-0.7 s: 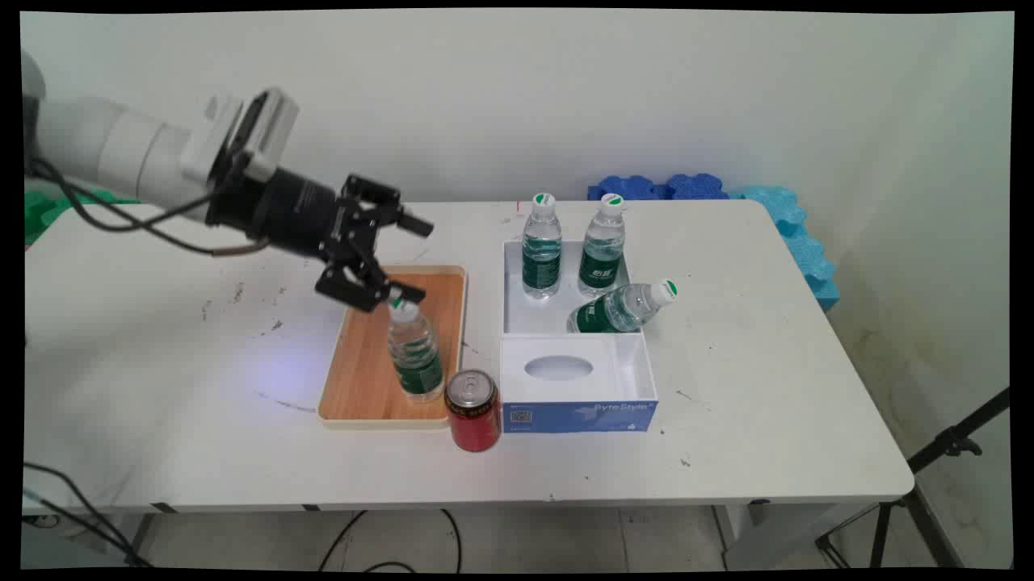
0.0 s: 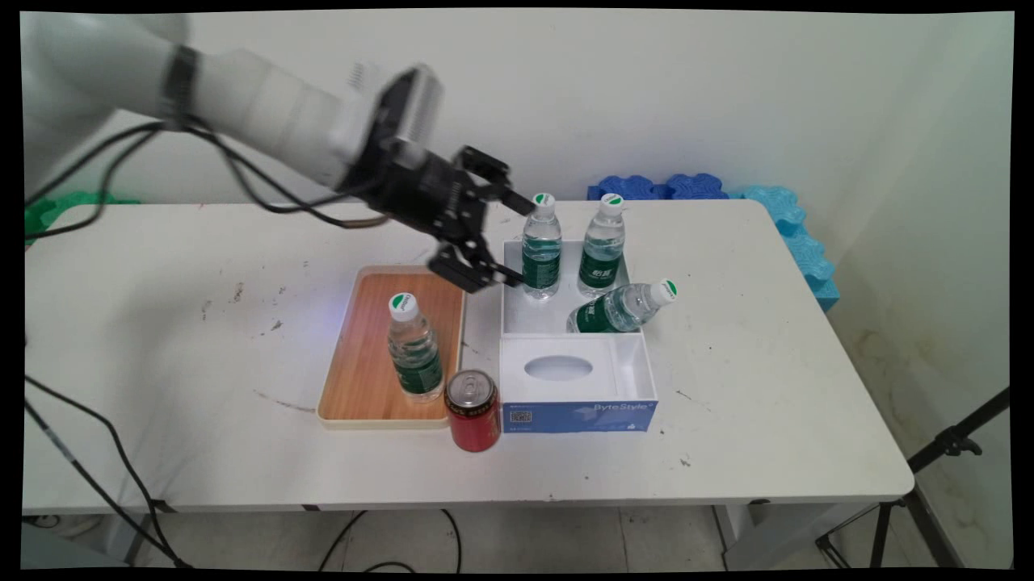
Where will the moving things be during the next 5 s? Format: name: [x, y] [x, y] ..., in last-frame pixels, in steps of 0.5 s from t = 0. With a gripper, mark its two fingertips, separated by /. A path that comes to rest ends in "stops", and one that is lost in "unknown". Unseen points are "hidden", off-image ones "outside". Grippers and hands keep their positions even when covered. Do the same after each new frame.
clear water bottle with green label: [619, 310] [619, 310] [619, 310] [620, 311] [619, 305] [577, 275] [509, 231] [434, 213] [391, 247] [358, 284] [352, 315]
robot gripper: [532, 210]/[519, 281] [572, 233]/[562, 300] [612, 257]/[605, 318] [637, 280]/[633, 326] [639, 283]/[636, 317] [596, 250]/[593, 282] [527, 200]/[523, 231] [446, 181]/[444, 209] [401, 216]/[399, 243] [366, 253]/[364, 281] [361, 283]/[358, 312]

